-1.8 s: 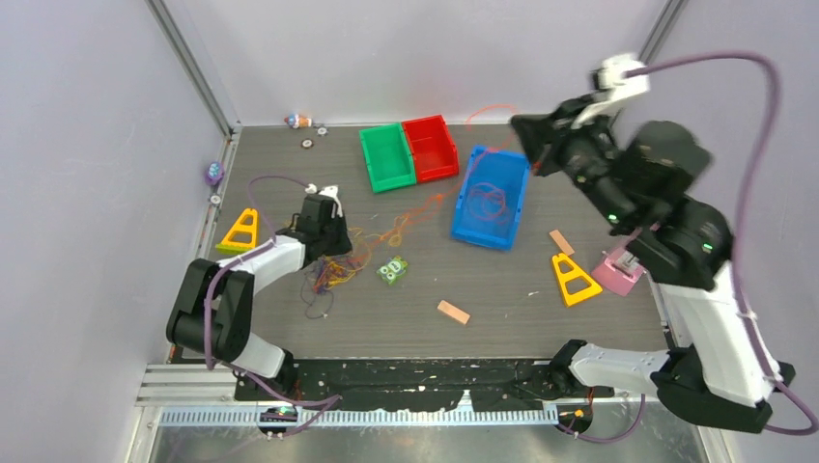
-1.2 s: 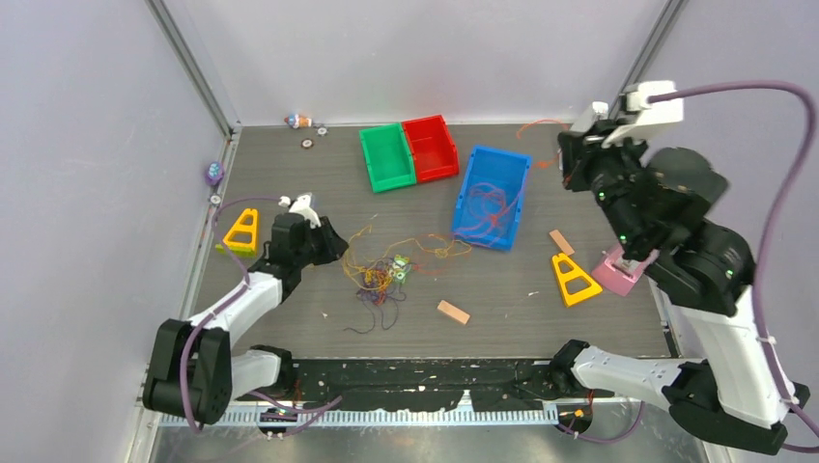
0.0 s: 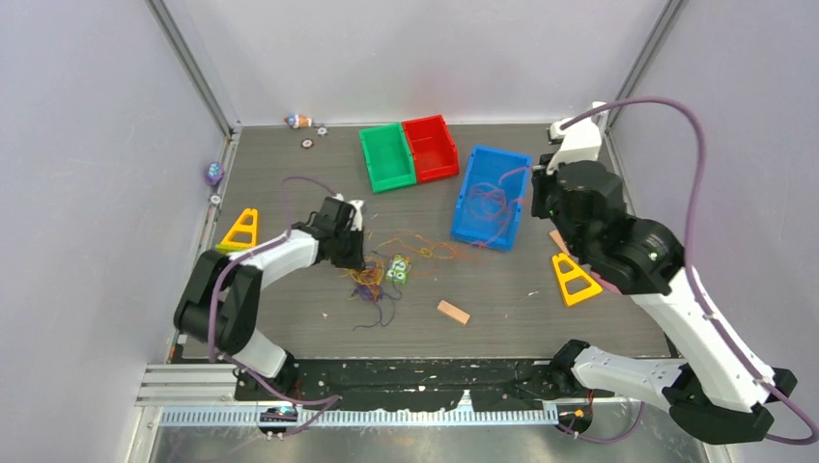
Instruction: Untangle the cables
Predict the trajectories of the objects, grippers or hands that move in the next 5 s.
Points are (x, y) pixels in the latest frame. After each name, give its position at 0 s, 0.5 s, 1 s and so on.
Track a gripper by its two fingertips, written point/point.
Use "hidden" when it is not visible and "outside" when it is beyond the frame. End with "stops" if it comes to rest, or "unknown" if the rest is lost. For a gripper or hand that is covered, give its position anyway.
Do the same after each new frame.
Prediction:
orange-red cable: (448, 248) (434, 254) (415, 263) (393, 269) (387, 267) (411, 268) (433, 258) (459, 256) (423, 269) (404, 274) (404, 274)
short yellow cable: (385, 260) (351, 260) (338, 258) (340, 256) (341, 256) (345, 257) (340, 251) (330, 247) stops
long yellow cable: (370, 272) (335, 269) (324, 266) (326, 265) (326, 265) (325, 265) (322, 265) (315, 267) stops
purple cable: (374, 294) (345, 285) (334, 278) (337, 275) (337, 275) (337, 275) (337, 274) (332, 270) stops
robot's left gripper: (362, 265)/(363, 265) (302, 258)/(303, 257) (300, 254)/(301, 253) (306, 252)/(307, 252) (308, 253)/(309, 252) (308, 253)/(309, 252) (299, 251)/(300, 250) (287, 258)/(288, 258) (290, 258)/(291, 258) (295, 252)/(296, 251) (296, 251)/(297, 251)
robot's right gripper: (537, 177)/(539, 177) (600, 227)/(601, 228) (538, 237)/(575, 253) (453, 279)/(485, 270) (409, 276)/(442, 262) (437, 271)/(438, 271) (528, 231)/(529, 231) (588, 233)/(589, 234) (525, 234)/(559, 241) (419, 272)/(448, 249) (369, 266)/(391, 240)

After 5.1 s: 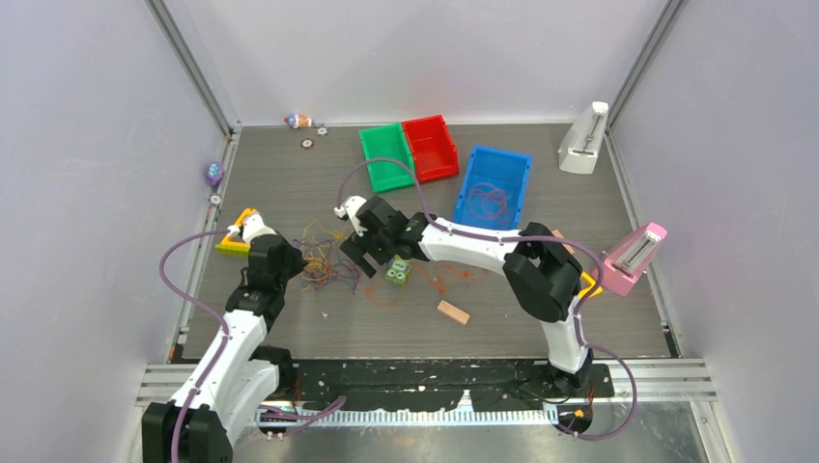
orange-red cable: (404, 274) (407, 275) (410, 276) (446, 249) (529, 231) (538, 191) (521, 141) (507, 170) (493, 203) (488, 212) (488, 212)
robot's right gripper: (363, 267)/(384, 241) (364, 280)/(378, 261) (387, 272)/(388, 271) (469, 223)/(470, 222) (541, 203)/(542, 203) (559, 140)/(561, 141) (539, 82)/(540, 82) (508, 101)/(509, 101) (501, 189)/(502, 189) (493, 206)/(497, 206) (484, 179)/(518, 183)

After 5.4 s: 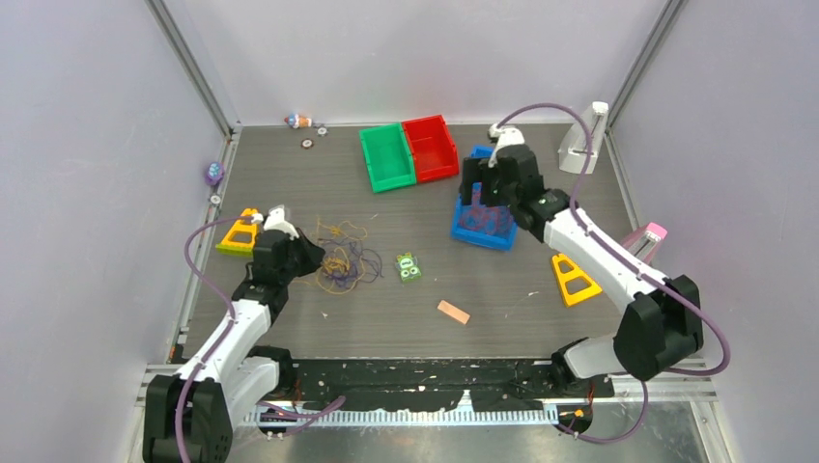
short yellow cable: (334, 247) (347, 247) (364, 243) (373, 242) (369, 241) (363, 240) (360, 233) (316, 242) (309, 253) (350, 257) (364, 252)
long yellow cable: (334, 269) (348, 269) (362, 268) (370, 264) (363, 262) (357, 262) (359, 253) (316, 259) (315, 268) (363, 274) (369, 271)
purple cable: (348, 262) (362, 261) (372, 262) (379, 264) (377, 263) (375, 262) (385, 257) (369, 260) (366, 269) (376, 278) (377, 278)
robot's left gripper: (321, 250)/(322, 250) (340, 249)/(341, 249) (359, 248)/(360, 248) (363, 242)/(363, 243) (324, 246)/(340, 243) (329, 251)/(330, 251) (320, 246)/(321, 246) (241, 213)/(242, 212) (303, 225)/(304, 225) (348, 224)/(349, 225) (363, 224)/(364, 225)
robot's right gripper: (461, 190)/(496, 186) (408, 249)/(436, 232) (383, 258)/(403, 240) (389, 247)/(393, 244) (409, 234)/(410, 234) (418, 228)/(419, 228) (447, 223)/(448, 223) (468, 218)/(469, 218) (457, 225)/(461, 224) (414, 242)/(443, 223) (400, 259)/(420, 228)

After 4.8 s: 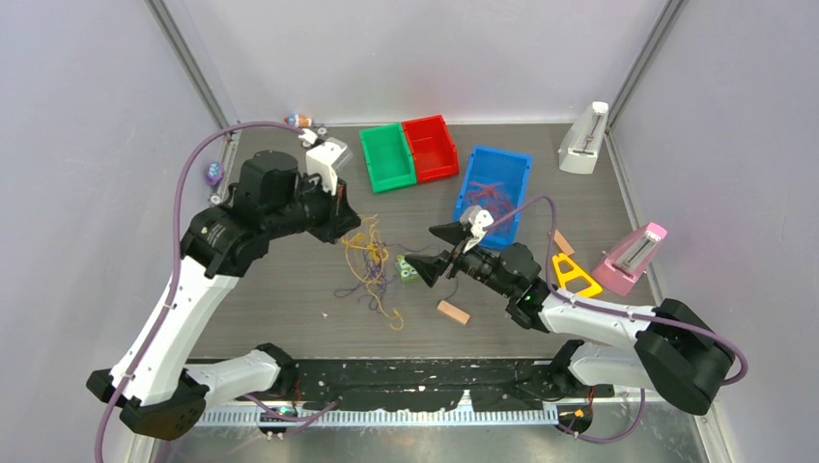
short yellow cable: (366, 253) (363, 252) (368, 253) (358, 224) (292, 212) (345, 236) (373, 250) (371, 236) (364, 212) (361, 203) (366, 205)
long yellow cable: (374, 271) (363, 273) (373, 276) (367, 243) (282, 257) (346, 268) (387, 299) (392, 301) (384, 287) (383, 282) (389, 290)
purple cable: (377, 278) (377, 278) (379, 283) (371, 281) (337, 293) (341, 299) (347, 307) (348, 306) (346, 302) stops
robot's left gripper: (360, 220)/(361, 220) (363, 227)/(364, 228) (370, 229)/(371, 230) (315, 196)/(316, 196) (261, 180)/(262, 180) (335, 204)/(336, 204) (364, 217)/(364, 218) (352, 201)/(353, 202) (325, 169)/(326, 169) stops
robot's right gripper: (406, 256)/(429, 228) (392, 263)/(409, 230) (348, 264)/(362, 233) (399, 276)/(406, 272) (453, 251)/(455, 251) (414, 262)/(441, 242) (366, 268)/(383, 235) (367, 284)/(380, 254) (380, 297)/(397, 275) (383, 282)/(400, 255) (355, 263)/(368, 243)

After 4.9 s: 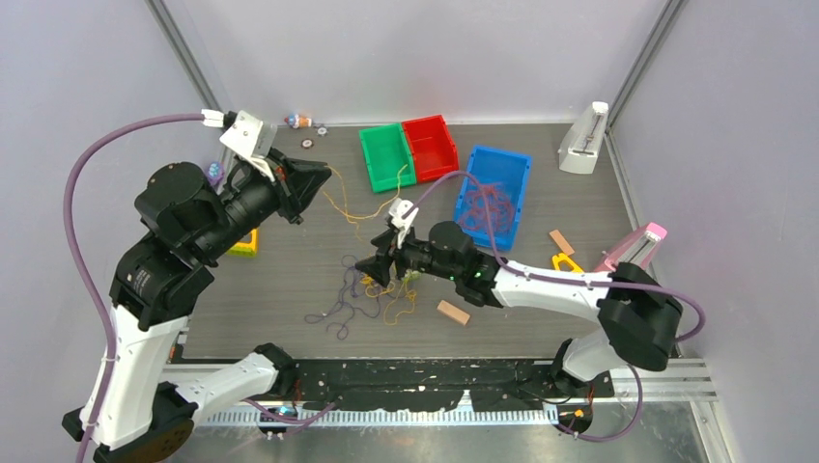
short yellow cable: (366, 203) (366, 217) (362, 227) (364, 184) (382, 204) (392, 213) (385, 223) (378, 233) (355, 218) (328, 195) (308, 174)
long yellow cable: (389, 290) (389, 289) (389, 270) (412, 225) (428, 251) (423, 251) (415, 261) (407, 270) stops
purple cable: (344, 299) (346, 299) (354, 293) (393, 258) (407, 270) (412, 273) (406, 277) (401, 281) (401, 286) (401, 292) (401, 296)
robot's left gripper: (329, 167)/(331, 168) (331, 196)/(332, 196) (337, 216)/(338, 216) (334, 194)/(335, 194) (349, 190)/(350, 191) (377, 214)/(384, 219) (375, 206)/(393, 222) (373, 203)/(383, 211) (370, 197)/(371, 197) (347, 183)/(348, 184) (230, 153)/(231, 153)
robot's right gripper: (356, 265)/(370, 242) (364, 249)/(365, 248) (373, 213)/(374, 212) (415, 182)/(416, 181) (425, 172)/(426, 171) (402, 189)/(403, 188) (392, 203)/(393, 202) (387, 220)/(388, 219) (374, 257)/(395, 234) (370, 267)/(375, 261) (412, 285)/(414, 284)

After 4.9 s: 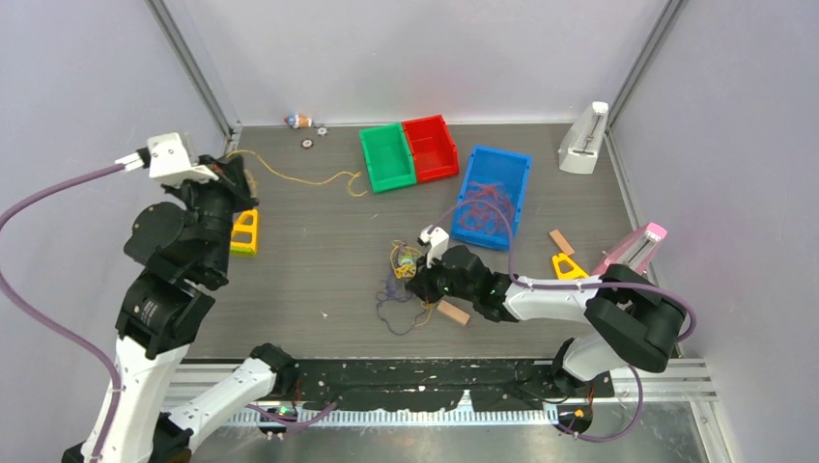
short yellow cable: (303, 175) (344, 165) (385, 154) (411, 141) (398, 137) (386, 142) (382, 145) (378, 145) (375, 146) (393, 142) (403, 152)
long yellow cable: (408, 270) (411, 288) (413, 307) (415, 318) stops
robot's left gripper: (241, 152)/(242, 152) (264, 152)/(265, 151) (351, 141)/(352, 141) (399, 91)/(399, 90) (370, 118)/(371, 118) (362, 137)/(362, 137) (351, 136)/(352, 136) (344, 138)/(344, 138) (344, 138)/(344, 137) (374, 108)/(375, 107) (372, 141)/(377, 140)
robot's right gripper: (408, 285)/(409, 284) (418, 290)/(440, 279) (422, 274)/(450, 255) (442, 266)/(475, 250) stops

